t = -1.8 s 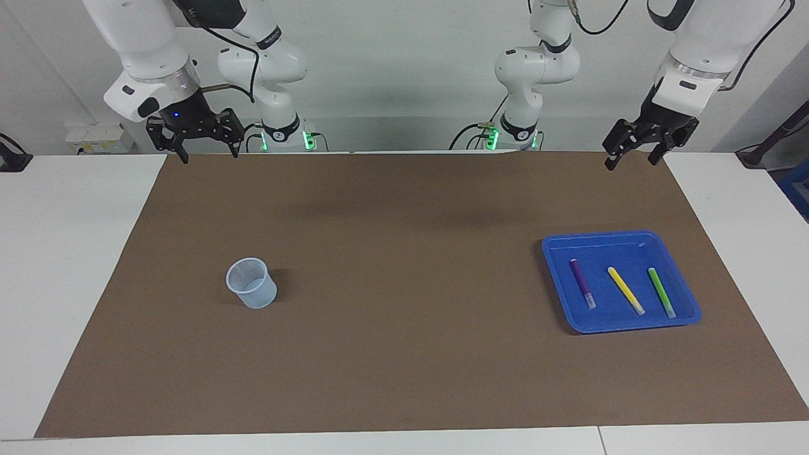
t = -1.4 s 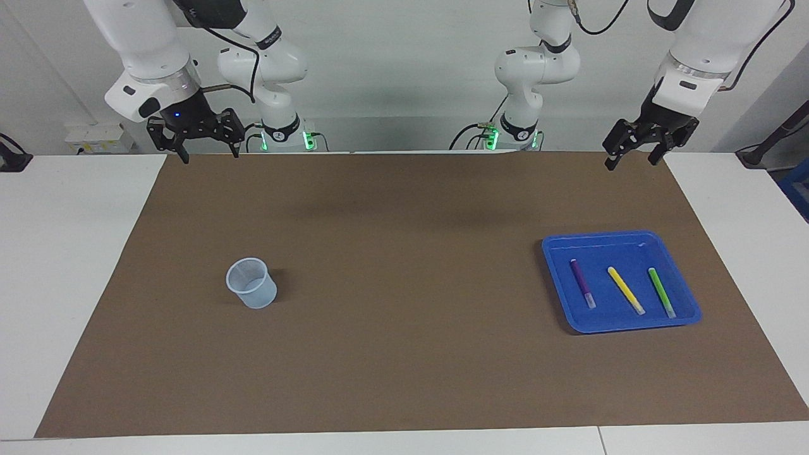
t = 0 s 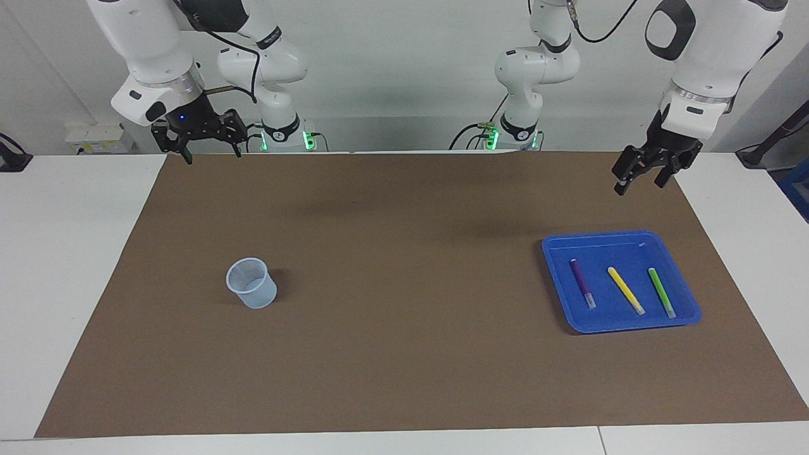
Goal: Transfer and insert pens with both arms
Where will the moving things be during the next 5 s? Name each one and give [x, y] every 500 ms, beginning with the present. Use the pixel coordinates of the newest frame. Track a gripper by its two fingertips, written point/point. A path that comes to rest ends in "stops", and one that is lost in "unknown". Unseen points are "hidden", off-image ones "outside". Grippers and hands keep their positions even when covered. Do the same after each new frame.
robot's left gripper: [622, 192]/[659, 185] [620, 203]/[656, 195] [626, 204]/[662, 196] [627, 204]/[662, 196] [625, 214]/[659, 206] [607, 259]/[639, 250] [583, 278]/[616, 271] [576, 287]/[608, 280] [575, 290]/[603, 285] [576, 293]/[600, 289] [576, 295]/[593, 292]

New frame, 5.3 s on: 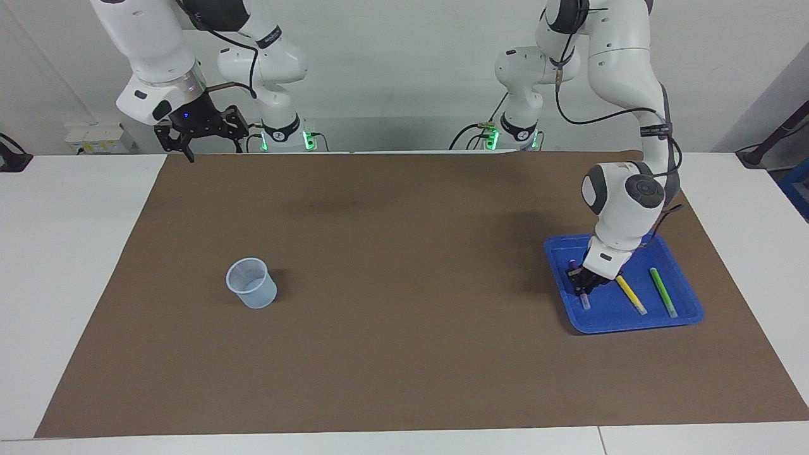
purple pen: [579, 284] [580, 279] [590, 255] [577, 235] [531, 227] [469, 200] [419, 180] [406, 179] [398, 178] [393, 178] [386, 176]
robot's left gripper: [578, 295]/[587, 293] [581, 289]/[587, 288] [592, 266]/[597, 265] [584, 245]/[588, 241] [540, 237]/[542, 232] [484, 210]/[484, 205] [425, 187]/[425, 182] [415, 188]/[414, 183] [408, 187]/[407, 182] [403, 187]/[403, 182] [395, 185]/[394, 180]
robot's right gripper: [194, 159]/[238, 150] [193, 159]/[238, 150] [193, 159]/[238, 150] [222, 162]/[262, 146] [265, 165]/[299, 148] [324, 181]/[355, 164] [346, 181]/[377, 164] [336, 177]/[364, 156] [341, 172]/[365, 150] [343, 177]/[366, 156] [360, 183]/[380, 164]

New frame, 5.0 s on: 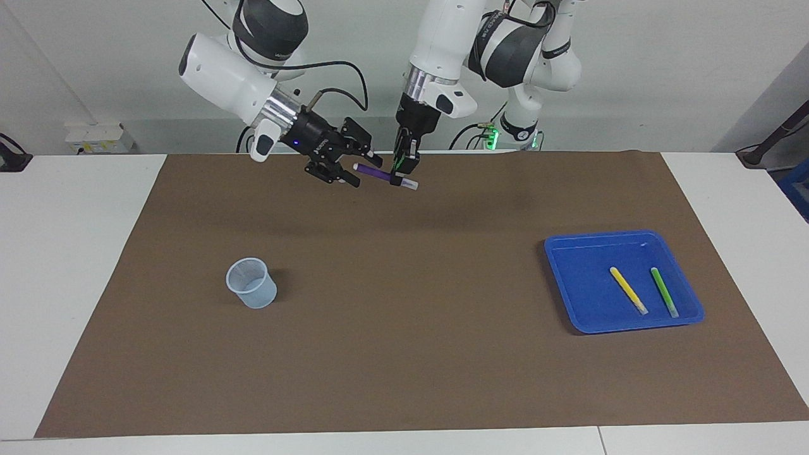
purple pen: [386, 176] [386, 176] [386, 176] [386, 177] [386, 178] [385, 178] [374, 177] [308, 193] [247, 209] [225, 236] [223, 253]
robot's left gripper: [395, 185]/[394, 180] [395, 185]/[394, 181] [395, 185]/[395, 181] [396, 186]/[395, 181] [395, 187]/[394, 182] [395, 189]/[393, 178] [408, 193]/[407, 169] [474, 201]/[479, 175] [550, 213]/[566, 190] [610, 219]/[636, 202] [639, 259]/[671, 246]
robot's right gripper: [359, 183]/[380, 164] [362, 180]/[379, 165] [365, 178]/[377, 167] [366, 178]/[374, 170] [368, 176]/[374, 170] [368, 175]/[374, 170] [356, 174]/[363, 169] [289, 187]/[298, 184] [230, 201]/[240, 199] [216, 230]/[225, 228] [214, 249]/[223, 247]

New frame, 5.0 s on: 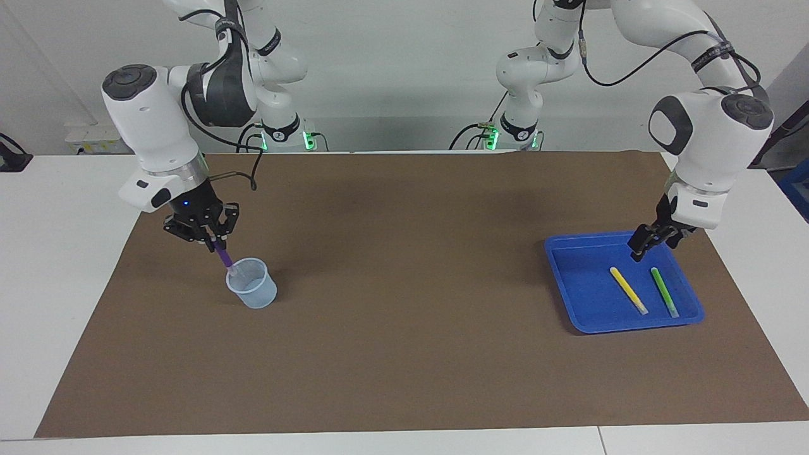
purple pen: [222, 253] [227, 264] [234, 275] [239, 279] [252, 278] stops
yellow pen: [628, 291] [628, 291] [628, 291] [628, 291] [629, 291] [628, 291] [627, 291] [631, 277] [625, 262] [576, 255] [499, 243]
robot's left gripper: [638, 258]/[670, 245] [638, 280]/[673, 272] [637, 295]/[670, 286] [630, 304]/[658, 296] [622, 304]/[647, 296] [627, 304]/[640, 300] [631, 302]/[636, 301] [634, 289]/[640, 287] [638, 272]/[642, 269] [582, 268]/[584, 263] [507, 253]/[508, 248]
robot's right gripper: [214, 248]/[223, 246] [219, 260]/[228, 258] [225, 270]/[233, 268] [213, 271]/[244, 265] [203, 252]/[243, 245] [192, 216]/[235, 209] [185, 204]/[231, 196] [186, 205]/[232, 197] [187, 205]/[233, 197] [190, 205]/[236, 197] [206, 203]/[249, 193]

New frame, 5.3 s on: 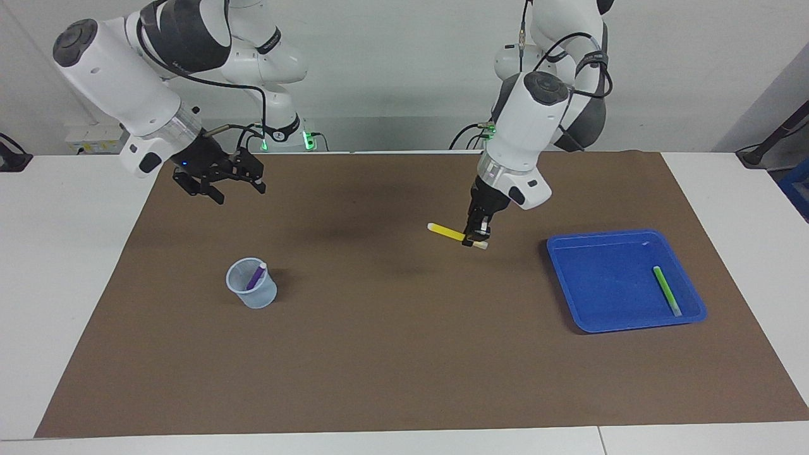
yellow pen: [458, 236] [393, 215] [360, 206] [353, 207] [352, 207] [350, 207] [350, 207] [347, 205] stops
robot's left gripper: [467, 245]/[467, 240] [399, 223]/[399, 218] [363, 214]/[362, 210] [364, 217]/[363, 212] [363, 217]/[361, 212] [362, 217]/[360, 213] [361, 217]/[359, 212] [359, 215]/[357, 211] stops
robot's right gripper: [225, 200]/[263, 190] [267, 204]/[293, 192] [311, 204]/[338, 189] [305, 199]/[330, 182] [315, 201]/[340, 184] [318, 201]/[339, 187] [318, 201]/[338, 187] [322, 206]/[340, 194] [325, 206]/[339, 196] stops

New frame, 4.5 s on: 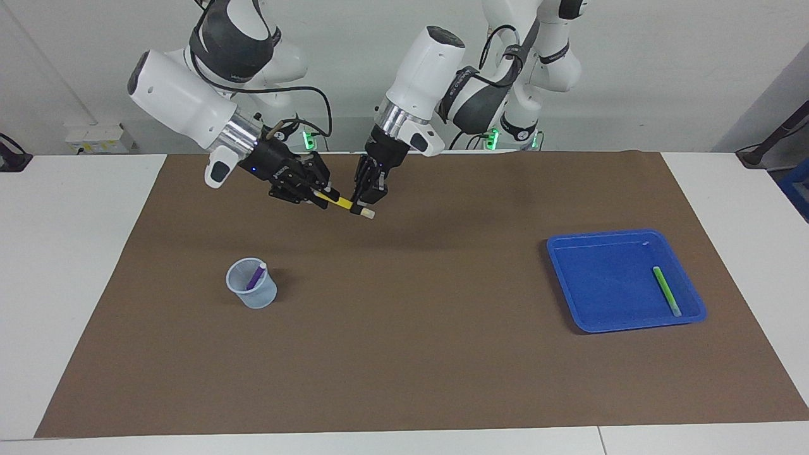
yellow pen: [345, 203] [344, 203] [343, 203] [318, 210] [271, 225] [234, 256] [236, 270] [243, 280] stops
robot's left gripper: [354, 213]/[353, 209] [354, 214]/[352, 209] [355, 216]/[352, 207] [363, 221]/[357, 198] [399, 234]/[386, 210] [472, 264]/[445, 239] [518, 278]/[492, 251] [552, 267]/[549, 237] [599, 259]/[609, 234] [630, 252]/[654, 237] [651, 268]/[687, 257]
robot's right gripper: [327, 205]/[338, 198] [330, 203]/[337, 199] [330, 203]/[336, 199] [311, 207]/[318, 203] [264, 221]/[273, 219] [224, 252]/[233, 249] [228, 269]/[237, 266] [224, 271]/[244, 265] [212, 265]/[251, 255] [195, 222]/[240, 211] [188, 202]/[234, 190]

